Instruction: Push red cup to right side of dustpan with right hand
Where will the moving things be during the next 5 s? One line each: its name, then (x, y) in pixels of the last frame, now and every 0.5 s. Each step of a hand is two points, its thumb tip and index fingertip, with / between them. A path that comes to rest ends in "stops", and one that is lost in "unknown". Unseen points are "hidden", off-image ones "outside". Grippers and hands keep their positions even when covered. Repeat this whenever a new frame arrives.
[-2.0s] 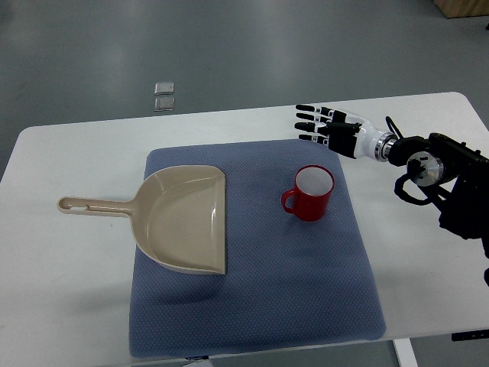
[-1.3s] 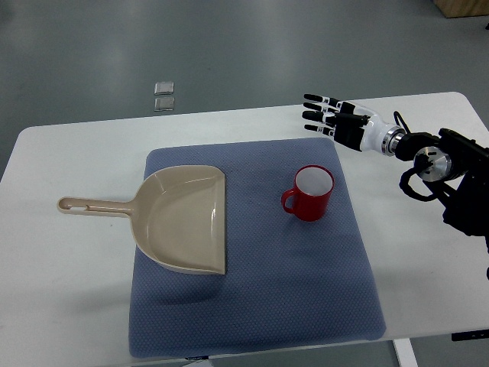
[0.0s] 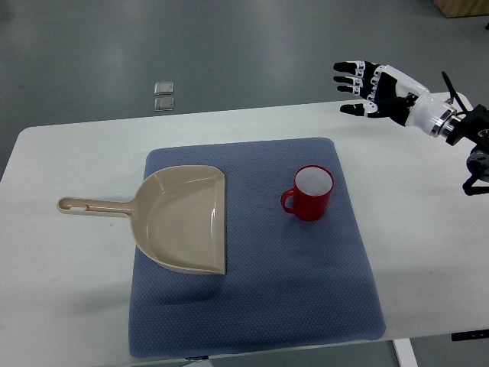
black and white robot hand: (341, 109)/(334, 67) (356, 147)/(344, 105) (352, 163)/(339, 123) (342, 174)/(330, 135) (333, 185)/(320, 147) (333, 185)/(321, 147) (335, 183)/(324, 144) (335, 186)/(322, 148) (336, 197)/(321, 158) (329, 214)/(313, 171) (324, 208)/(306, 167)

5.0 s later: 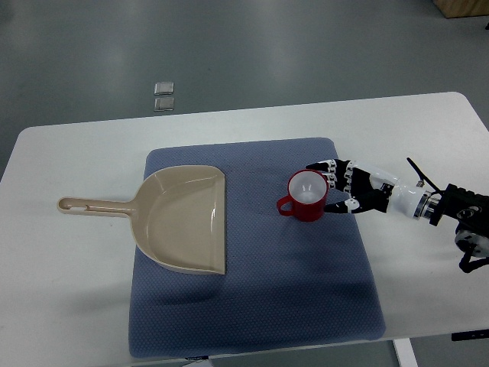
red cup: (306, 196) (312, 193) (311, 194) (305, 199) (298, 203) (288, 208) (280, 214) (268, 221) (258, 229) (251, 233) (254, 233)
black and white robot hand: (324, 208)/(306, 167) (310, 203)/(297, 160) (302, 207)/(291, 164) (293, 213)/(283, 169) (285, 218)/(275, 175) (275, 222)/(265, 180) (267, 229)/(256, 185) (258, 236)/(245, 191) (249, 245)/(234, 198) (244, 247)/(228, 199) (252, 240)/(234, 193)

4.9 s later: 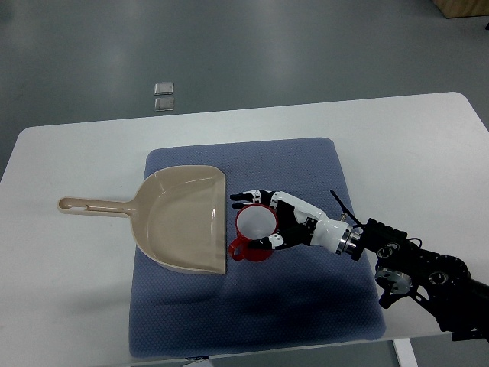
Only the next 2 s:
black and white robot hand: (248, 244)/(230, 197) (267, 223)/(248, 177) (303, 157)/(293, 123) (307, 131)/(300, 107) (329, 118)/(309, 97)

